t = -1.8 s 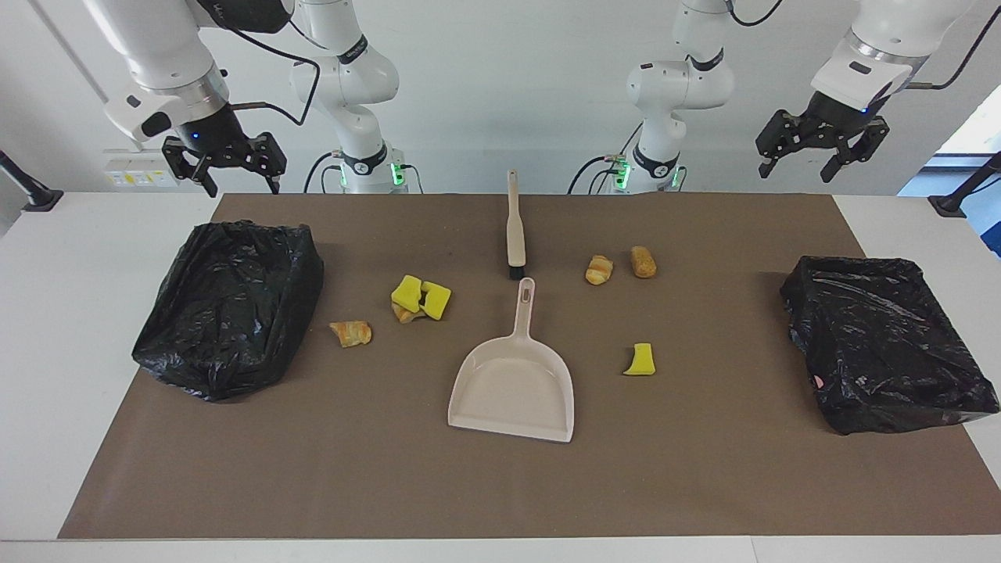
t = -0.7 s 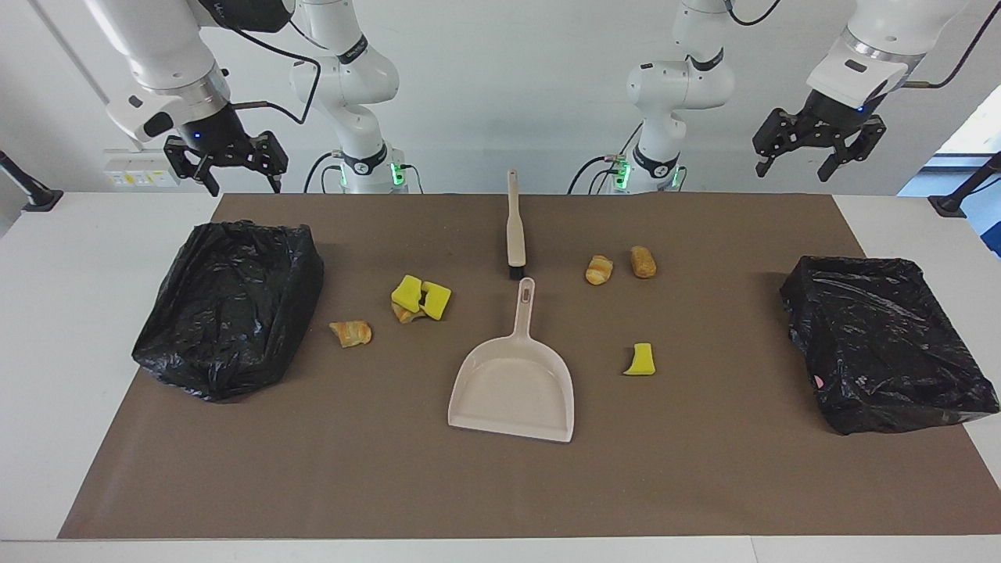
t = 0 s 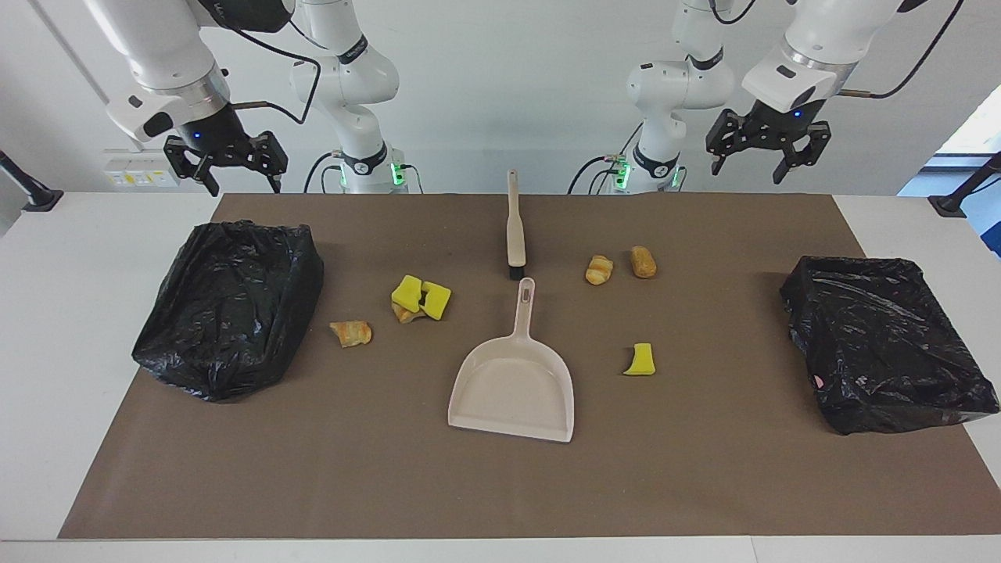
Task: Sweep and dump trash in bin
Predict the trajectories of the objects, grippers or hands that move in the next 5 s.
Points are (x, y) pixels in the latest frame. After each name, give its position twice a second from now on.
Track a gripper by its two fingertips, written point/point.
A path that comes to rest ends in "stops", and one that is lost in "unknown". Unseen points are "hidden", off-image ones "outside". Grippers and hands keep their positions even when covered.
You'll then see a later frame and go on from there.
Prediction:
beige hand brush: (515, 230) (515, 230) (515, 230) (515, 230) (515, 230) (515, 230) (515, 230) (515, 231) (532, 238) (611, 277) (662, 346)
robot's left gripper: (718, 172)/(775, 179) (649, 177)/(701, 184) (581, 194)/(628, 199) (542, 198)/(586, 203) (511, 204)/(550, 207) (502, 200)/(538, 201) (499, 202)/(529, 204) (507, 205)/(521, 206) (523, 208)/(533, 208) (599, 239)/(611, 239) (667, 307)/(680, 310)
robot's right gripper: (219, 192)/(276, 189) (218, 192)/(275, 189) (218, 192)/(275, 189) (218, 192)/(275, 189) (217, 192)/(275, 189) (220, 193)/(277, 190) (241, 193)/(294, 189) (272, 192)/(323, 187) (287, 199)/(341, 194) (338, 230)/(390, 231) (422, 263)/(472, 269)

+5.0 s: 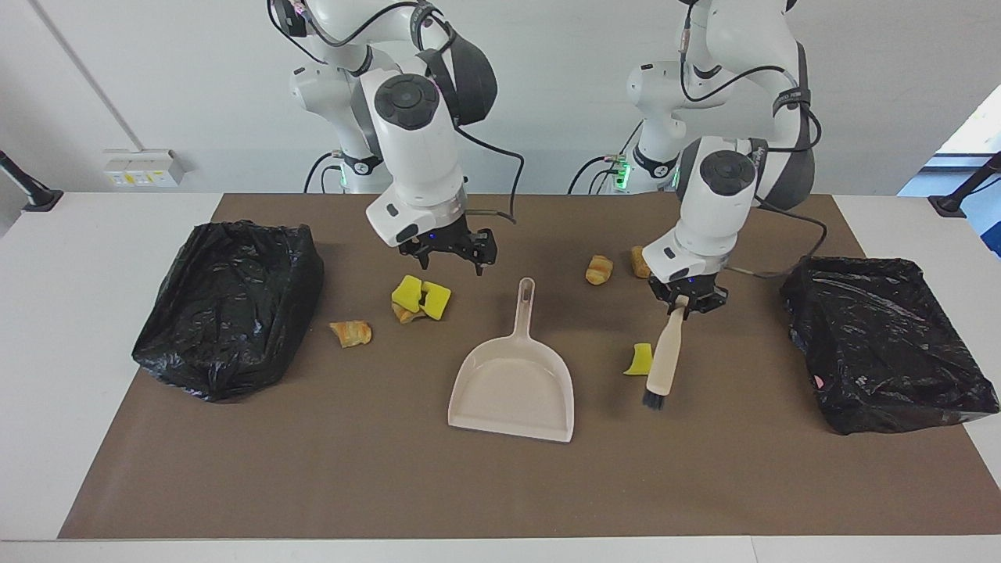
beige hand brush: (666, 352) (682, 369) (677, 364) (668, 336) (667, 297) (659, 270) (667, 261) (689, 249) (681, 241) (651, 244) (628, 252)
beige dustpan: (513, 377) (513, 377) (513, 377) (513, 377) (508, 377) (504, 372) (501, 342) (473, 326) (474, 303) (480, 271) (488, 270)
yellow sponge wedge: (640, 360) (640, 360) (640, 359) (634, 333) (632, 300) (626, 284) (631, 291) (632, 291) (632, 291) (632, 291) (619, 296)
brown oblong nugget: (643, 261) (643, 261) (643, 261) (643, 261) (643, 261) (643, 261) (643, 261) (643, 261) (643, 261) (637, 263) (615, 268)
robot's left gripper: (672, 313)/(685, 317) (708, 345)/(719, 352) (707, 341)/(716, 350) (701, 317)/(709, 326) (701, 278)/(708, 287) (687, 243)/(695, 251) (679, 226)/(690, 230) (678, 215)/(689, 213) (660, 207)/(670, 204) (626, 214)/(635, 210) (604, 224)/(613, 221)
robot's right gripper: (428, 266)/(478, 272) (488, 297)/(533, 304) (507, 313)/(551, 319) (502, 310)/(544, 317) (514, 313)/(534, 317) (511, 310)/(526, 313) (488, 275)/(504, 274) (435, 261)/(451, 257) (418, 252)/(430, 243) (416, 244)/(423, 232) (423, 250)/(428, 238)

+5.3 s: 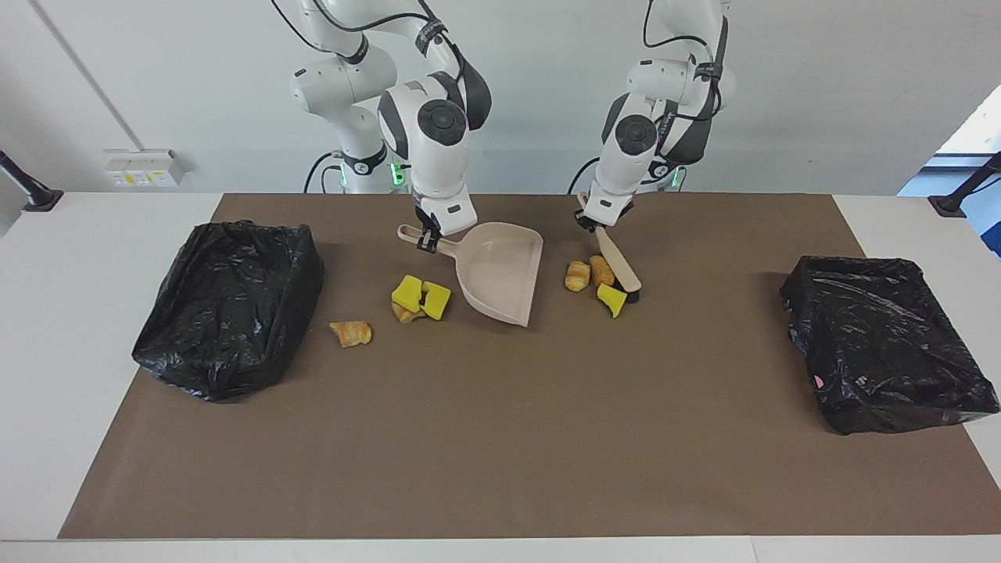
beige hand brush: (615, 257) (602, 261) (593, 256) (560, 247) (530, 246) (563, 263) (583, 278) (553, 264) (548, 254) (574, 244) (584, 224)
yellow sponge wedge: (612, 299) (592, 302) (583, 302) (563, 300) (552, 297) (551, 297) (551, 297) (522, 283) (515, 279) (519, 283) (501, 281)
small golden croissant: (577, 277) (564, 280) (557, 281) (532, 281) (490, 283) (490, 285) (490, 285) (490, 285) (485, 283) (484, 282) (465, 280)
brown oblong nugget: (602, 271) (588, 274) (578, 273) (547, 266) (512, 263) (531, 266) (532, 266) (524, 261) (515, 259) (516, 260) (501, 257)
robot's left gripper: (590, 230)/(600, 228) (581, 231)/(591, 229) (578, 230)/(588, 228) (546, 216)/(556, 216) (516, 211)/(526, 212) (552, 228)/(563, 229) (583, 246)/(594, 248) (559, 233)/(569, 236) (544, 223)/(555, 226) (571, 210)/(582, 211) (582, 192)/(593, 192)

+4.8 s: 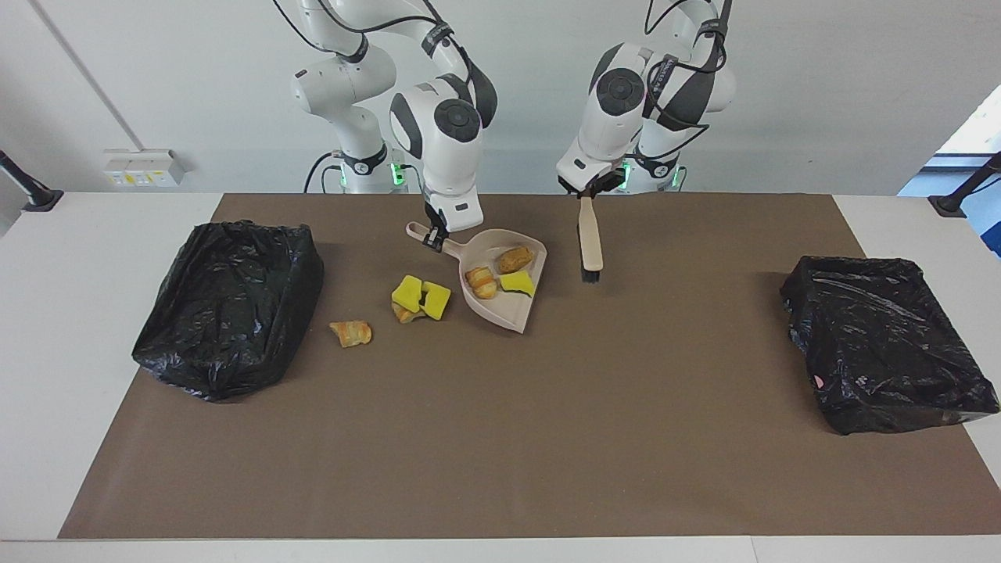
beige hand brush: (588, 231) (578, 212) (554, 207) stops
beige dustpan: (494, 274) (453, 269) (380, 266) (291, 263) (204, 262) (159, 268) (153, 270) (148, 262) (159, 236) (233, 227) (334, 261)
yellow sponge wedge: (516, 283) (475, 279) (403, 274) (314, 268) (228, 266) (187, 275) (225, 286) (236, 290) stops
small golden croissant: (482, 281) (436, 277) (365, 275) (276, 270) (189, 268) (147, 275) (191, 296) (205, 302) (203, 303) (196, 308) (195, 308)
brown oblong nugget: (515, 260) (478, 252) (412, 248) (324, 243) (239, 244) (201, 252) (226, 264) (235, 271) stops
robot's left gripper: (579, 196)/(590, 196) (569, 184)/(579, 183) (538, 182)/(547, 181) (537, 184)/(547, 183) (533, 190)/(550, 190) (532, 205)/(570, 208) (596, 211)/(642, 216) (662, 206)/(714, 210) (728, 177)/(785, 182) stops
robot's right gripper: (436, 250)/(442, 239) (390, 237)/(398, 227) (312, 232)/(323, 221) (219, 227)/(230, 215) (119, 225)/(133, 214) (71, 229)/(84, 218) (67, 233)/(78, 221) (60, 225)/(70, 212) (56, 178)/(68, 165) (151, 173)/(164, 161) (277, 198)/(292, 190)

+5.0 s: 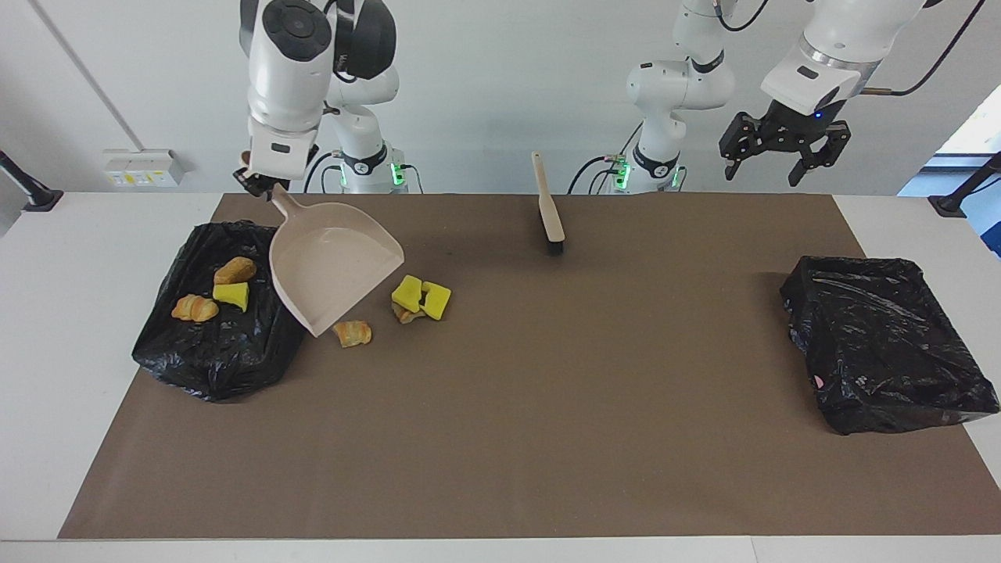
beige dustpan: (327, 258) (438, 312) (521, 347) (561, 363) (567, 369) stops
robot's left gripper: (733, 176)/(792, 181) (736, 177)/(795, 181) (739, 177)/(798, 182) (741, 178)/(800, 182) (743, 178)/(802, 182) (743, 186)/(802, 190) (702, 248)/(758, 255) (637, 286)/(688, 292) (571, 310)/(616, 314) (557, 313)/(600, 319) (550, 314)/(591, 320)
robot's right gripper: (268, 196)/(283, 188) (395, 241)/(410, 237) (510, 279)/(526, 278) (552, 300)/(566, 300) (554, 306)/(571, 306) (534, 287)/(578, 284) (522, 230)/(566, 225) (524, 183)/(562, 174) (521, 174)/(556, 167) (522, 177)/(556, 171) (525, 177)/(550, 173)

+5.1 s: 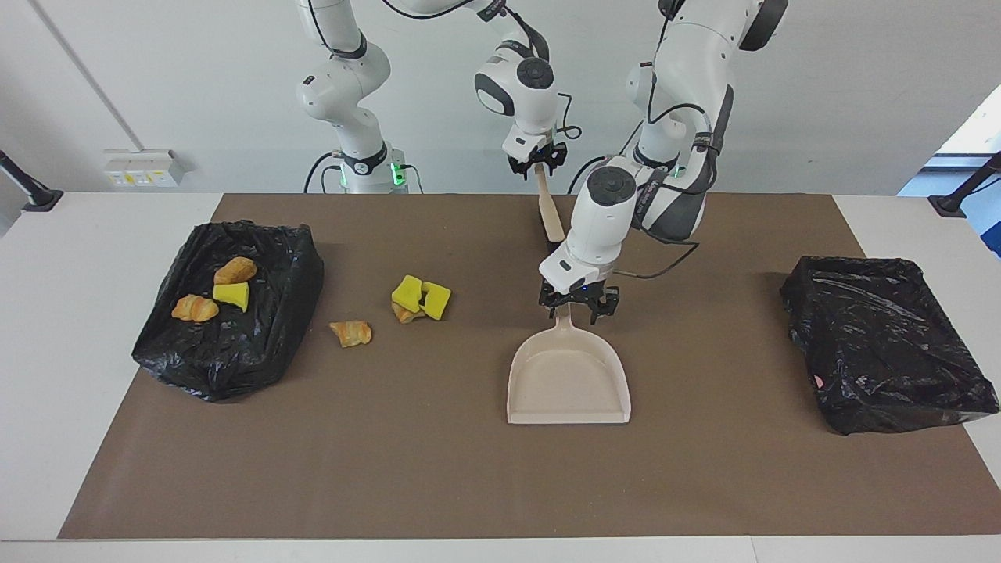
beige hand brush: (549, 210) (548, 210) (547, 209) (512, 205) (454, 222) (361, 271) (328, 299) (367, 297) (411, 287) (423, 283) (419, 283)
beige dustpan: (568, 369) (568, 368) (568, 367) (572, 353) (564, 336) (547, 318) (535, 298) (537, 291) stops
striped croissant piece: (350, 333) (350, 333) (350, 333) (350, 333) (350, 333) (350, 333) (351, 333) (378, 325) (422, 310) (435, 306) (436, 306)
golden pastry piece: (407, 310) (407, 310) (407, 310) (407, 310) (407, 310) (407, 310) (407, 310) (410, 308) (434, 293) (446, 289) (447, 288)
yellow sponge chunk: (407, 292) (407, 292) (407, 292) (407, 292) (407, 292) (407, 292) (407, 292) (410, 290) (433, 274) (446, 269) (446, 269)
yellow sponge chunk: (435, 300) (435, 300) (435, 300) (435, 300) (435, 300) (435, 300) (435, 300) (439, 297) (465, 272) (475, 267) (475, 267)
robot's left gripper: (552, 316)/(591, 321) (564, 321)/(578, 324) (579, 316)/(593, 320) (606, 308)/(617, 317) (601, 297)/(610, 308) (586, 286)/(592, 297) (574, 271)/(579, 282) (577, 265)/(581, 276) stops
robot's right gripper: (526, 177)/(550, 173) (534, 178)/(544, 177) (534, 181)/(544, 180) (500, 167)/(510, 166) (447, 185)/(458, 185) (359, 225)/(371, 226) (317, 251)/(329, 252) (357, 251)/(368, 251) (402, 241)/(413, 240) (410, 238)/(421, 237) (402, 230)/(413, 230)

